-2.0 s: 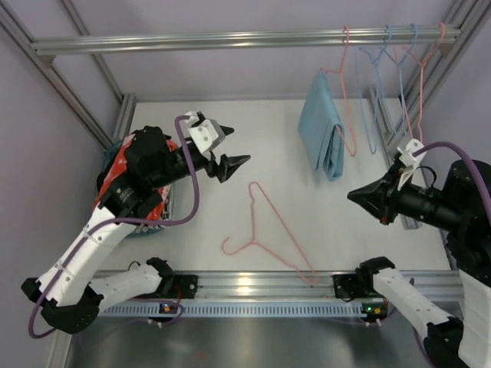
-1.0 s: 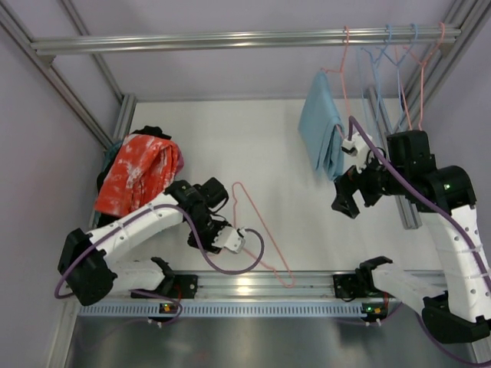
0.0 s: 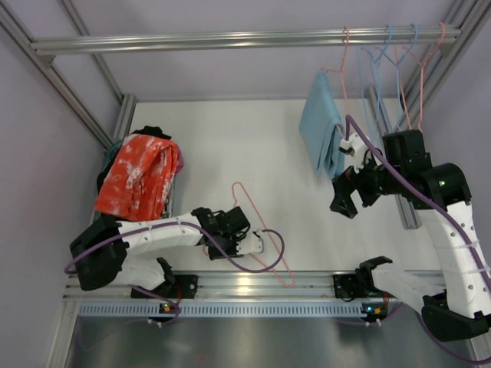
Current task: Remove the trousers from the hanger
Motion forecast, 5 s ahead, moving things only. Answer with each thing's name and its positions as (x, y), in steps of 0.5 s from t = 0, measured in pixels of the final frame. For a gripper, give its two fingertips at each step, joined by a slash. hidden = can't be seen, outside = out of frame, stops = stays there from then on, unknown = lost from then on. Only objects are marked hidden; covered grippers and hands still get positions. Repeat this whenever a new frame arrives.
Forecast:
pink wire hanger: (251, 236) (252, 232) (253, 231) (253, 231) (253, 230) (253, 230) (253, 231) (253, 231) (253, 232) (254, 231) (258, 227)
robot's left gripper: (220, 251)/(219, 258) (221, 241)/(221, 243) (221, 234)/(222, 243) (227, 230)/(228, 241) (224, 234)/(224, 236) (228, 226)/(228, 226) (213, 232)/(214, 255) (216, 228)/(215, 248) (218, 238)/(218, 245) (220, 239)/(220, 239) (224, 227)/(224, 227)
robot's right gripper: (331, 208)/(351, 188) (331, 208)/(351, 189) (332, 209)/(352, 190) (331, 210)/(351, 191) (331, 210)/(351, 191) (321, 215)/(339, 198) (312, 213)/(329, 198) (312, 214)/(329, 199) (313, 213)/(330, 199) (310, 217)/(326, 203) (291, 214)/(304, 211)

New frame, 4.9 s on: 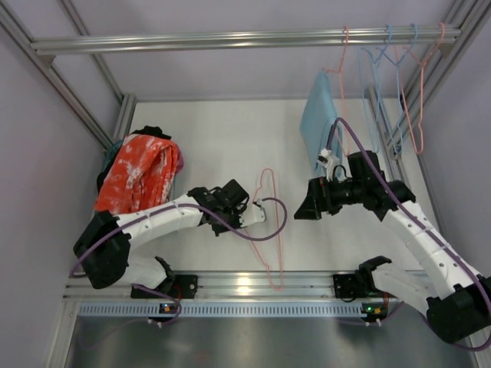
pink wire hanger: (258, 227) (258, 226) (259, 222) (261, 212) (260, 195) (260, 184) (257, 179) (253, 163) (247, 149) (246, 149) (245, 154)
robot's left gripper: (224, 228)/(224, 228) (223, 226)/(223, 226) (224, 222)/(224, 222) (224, 220)/(224, 220) (215, 167)/(228, 187) (235, 168)/(241, 182) (256, 181)/(256, 181) (247, 163)/(248, 162) (235, 146)/(236, 146) (235, 146)/(235, 146) (231, 152)/(235, 142)
robot's right gripper: (294, 216)/(308, 210) (276, 221)/(287, 221) (274, 223)/(285, 227) (268, 220)/(268, 220) (269, 196)/(269, 196) (279, 202)/(279, 202) (272, 194)/(272, 193) (293, 185)/(311, 161) (293, 191)/(305, 158) (282, 174)/(293, 148) (283, 160)/(283, 160)

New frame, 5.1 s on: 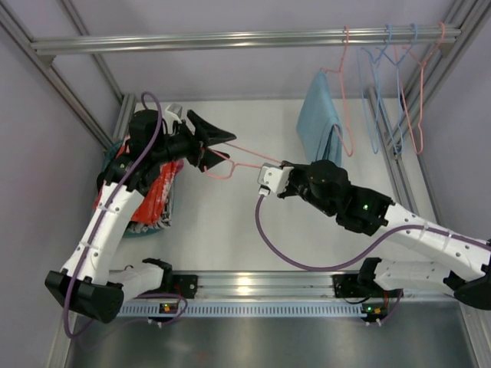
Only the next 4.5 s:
pink wire hanger: (245, 156) (255, 153) (341, 124) (418, 141) (393, 129) (382, 96) (366, 81) (360, 84) (358, 89) (356, 92)
robot's left gripper: (228, 155)/(234, 137) (200, 137)/(205, 114) (176, 135)/(195, 129) (204, 148)/(227, 151) (195, 146)/(219, 150) (194, 150)/(218, 153) (194, 151)/(219, 154) (196, 162)/(220, 166) (199, 168)/(221, 175) (181, 161)/(205, 170)
robot's right gripper: (283, 162)/(283, 162) (298, 166)/(298, 166) (384, 157)/(384, 157) (405, 199)/(405, 199) (382, 182)/(382, 182) (382, 141)/(382, 141) (367, 118)/(367, 118) (359, 130)/(359, 130) (349, 137)/(381, 134) (343, 195)/(370, 185)

